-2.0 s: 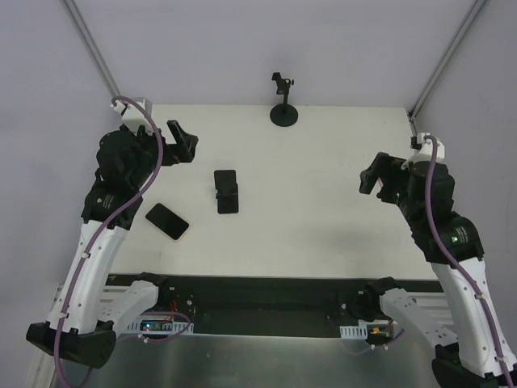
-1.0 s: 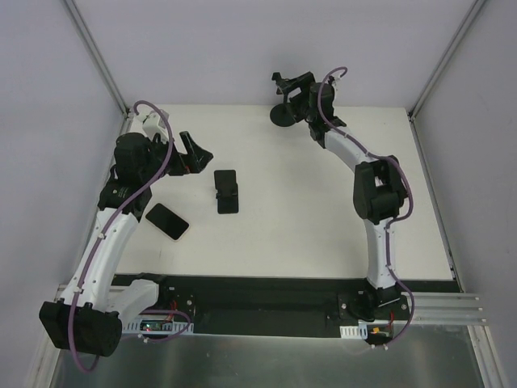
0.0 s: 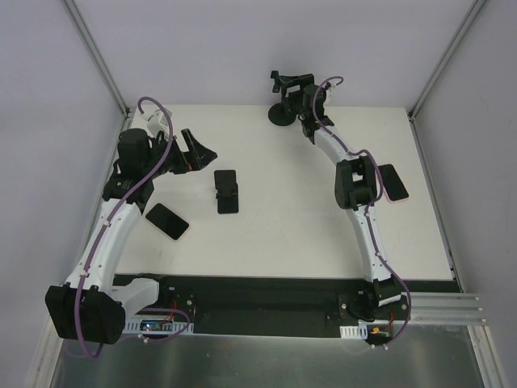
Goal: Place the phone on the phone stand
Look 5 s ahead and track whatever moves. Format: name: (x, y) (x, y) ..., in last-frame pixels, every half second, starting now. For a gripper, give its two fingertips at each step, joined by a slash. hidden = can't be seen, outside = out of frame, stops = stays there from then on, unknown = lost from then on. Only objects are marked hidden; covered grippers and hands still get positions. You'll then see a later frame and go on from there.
black round-base phone stand: (282, 101) (281, 101) (283, 101) (283, 129) (281, 201) (289, 228) stops
robot's left gripper: (196, 156)/(216, 153) (197, 155)/(217, 152) (198, 156)/(217, 153) (203, 157)/(220, 155) (209, 161)/(224, 158) (211, 160)/(225, 157) (235, 137)/(249, 142) (229, 149)/(247, 155) (244, 163)/(258, 166) (247, 164)/(260, 168) (248, 165)/(261, 169)
robot's right gripper: (281, 78)/(284, 98) (271, 81)/(273, 96) (277, 82)/(278, 88) (278, 110)/(280, 117) (281, 195)/(285, 199) (292, 227)/(296, 229) (299, 232)/(315, 231) (327, 215)/(353, 216) (307, 210)/(326, 213) (292, 213)/(300, 217) (290, 215)/(294, 218)

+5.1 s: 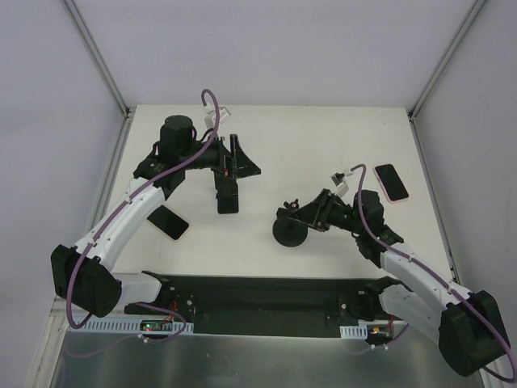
phone in pink case: (392, 183) (392, 183) (392, 183) (392, 183) (392, 183) (392, 183) (392, 183) (391, 183) (382, 184) (367, 188) (358, 195)
robot's left gripper: (248, 165)/(261, 169) (249, 166)/(263, 170) (249, 166)/(263, 171) (252, 168)/(264, 173) (252, 169)/(265, 174) (255, 172)/(269, 177) stops
robot's right gripper: (289, 215)/(292, 217) (288, 220)/(290, 222) (290, 227)/(302, 228) (309, 220)/(328, 225) (358, 196)/(382, 212) (394, 187)/(409, 210) (406, 167)/(417, 191) (410, 164)/(418, 187) (378, 165)/(392, 185) (355, 178)/(379, 186) (345, 193)/(369, 198)

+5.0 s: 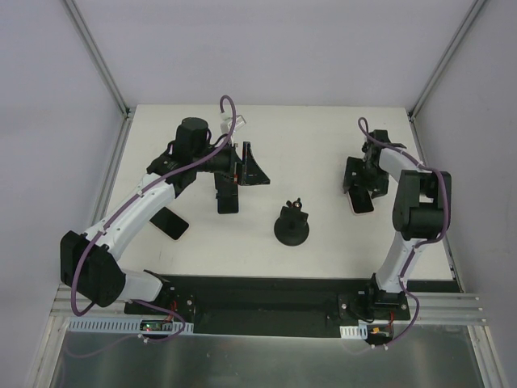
phone in pink case: (359, 195) (350, 194) (346, 196) (332, 189) (307, 184) (287, 188) (266, 186) (259, 176) (254, 177) (253, 181) (260, 198)
robot's left gripper: (258, 175)/(271, 179) (258, 176)/(271, 180) (259, 177)/(271, 180) (272, 187)/(282, 191) (275, 179)/(280, 192) (284, 193)/(286, 197) (256, 185)/(256, 187) (254, 181)/(254, 182) (250, 181)/(250, 182) (250, 185)/(250, 187) (252, 186)/(253, 196)
robot's right gripper: (345, 192)/(370, 197) (338, 200)/(362, 202) (337, 202)/(354, 203) (320, 192)/(339, 190) (301, 207)/(319, 190) (292, 210)/(307, 188) (283, 209)/(307, 185) (262, 212)/(274, 193) (270, 192)/(273, 183) (270, 194)/(271, 189) (271, 192)/(272, 191)

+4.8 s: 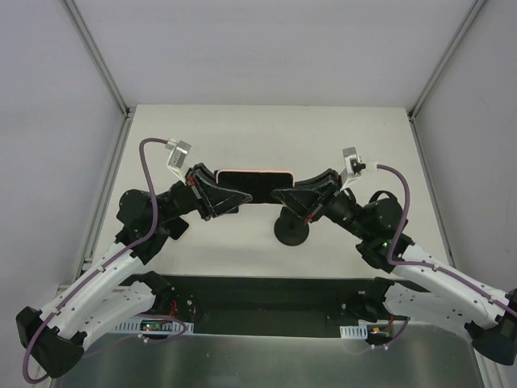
black round-base phone stand: (292, 225) (292, 225) (292, 225) hidden hidden (292, 225) (292, 225) (291, 225) (289, 226) (281, 235) (280, 237)
phone in pink case: (254, 187) (271, 220) (279, 241) (281, 217) (282, 216) (278, 227) (249, 220) (236, 222) (255, 226) (297, 238) (303, 226)
robot's left gripper: (251, 190)/(251, 192) (255, 198)/(260, 211) (282, 242)/(282, 243) (280, 216)/(280, 217) (287, 205)/(289, 211) (295, 213)/(295, 216) (239, 191)/(241, 193) (239, 202)/(241, 204) (262, 208)/(263, 210) (306, 233)/(305, 236) (314, 222)/(312, 224)
robot's right gripper: (272, 188)/(272, 187) (283, 215)/(284, 213) (291, 238)/(293, 231) (274, 245)/(278, 230) (273, 237)/(273, 235) (277, 249)/(278, 247) (304, 224)/(321, 220) (299, 220)/(315, 218) (307, 217)/(308, 217) (302, 219)/(302, 219) (300, 220)/(301, 219)

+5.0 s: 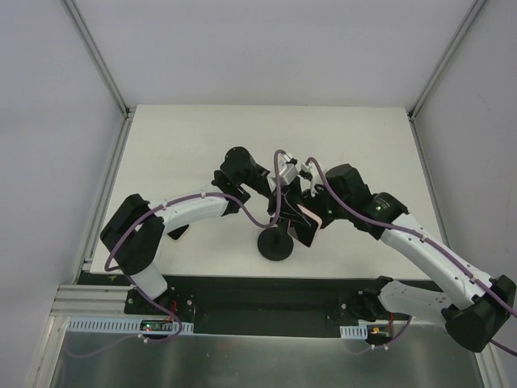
black round-base phone stand: (279, 238) (281, 235) (285, 238) (284, 240) (281, 240) (280, 239) (280, 240) (282, 241) (285, 235) (291, 225) hidden
phone in pink case: (304, 225) (299, 222) (304, 228) (306, 232) (307, 241) (307, 243) (311, 239) (307, 239) (307, 234) (293, 222) hidden
robot's left gripper: (313, 221)/(311, 223) (297, 213)/(296, 216) (306, 218)/(305, 220) (310, 223)/(309, 225) (313, 238)/(312, 240) (312, 238)/(311, 240) (317, 230)/(316, 232) (313, 231)/(312, 233) (311, 226)/(310, 228) (288, 212)/(289, 214) (288, 204)/(290, 207)
robot's right gripper: (300, 220)/(301, 219) (302, 217)/(303, 217) (305, 220)/(306, 220) (305, 223)/(306, 222) (299, 220)/(300, 219) (298, 217)/(299, 216) (301, 220)/(302, 220) (303, 222)/(304, 221) (307, 218)/(307, 217) (306, 213)/(307, 212) (314, 209)/(315, 209)

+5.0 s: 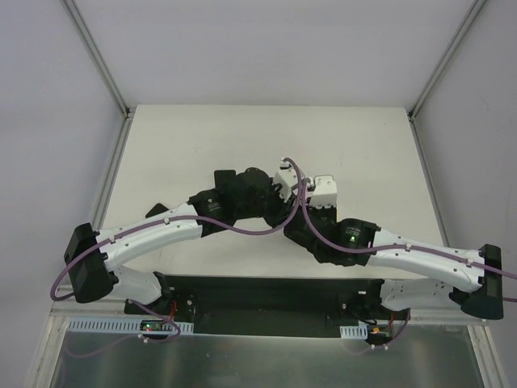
black round-base phone stand: hidden hidden (308, 203) (291, 206) (269, 241) (272, 247) (273, 249) (272, 244) (273, 235) (290, 225) (295, 213)
phone in pink case: hidden hidden hidden (294, 200) (276, 234) (275, 239) (273, 243) (272, 237) (281, 220) (291, 211) (289, 190)
robot's left gripper: (289, 205)/(291, 208) (294, 211)/(297, 214) (299, 199)/(302, 202) (290, 199)/(292, 201) (275, 227)/(276, 229) (276, 232)/(276, 235) (274, 237)/(274, 241) (272, 209)/(279, 229) (240, 175)/(260, 202) (235, 160)/(260, 183) (217, 159)/(245, 181)
robot's right gripper: (314, 211)/(316, 211) (317, 217)/(318, 217) (284, 229)/(305, 227) (308, 234)/(335, 223) (289, 243)/(300, 222) (279, 240)/(281, 233) (277, 247)/(283, 242) (275, 235)/(281, 231) (285, 223)/(292, 220) (296, 214)/(304, 212) (293, 197)/(301, 197)

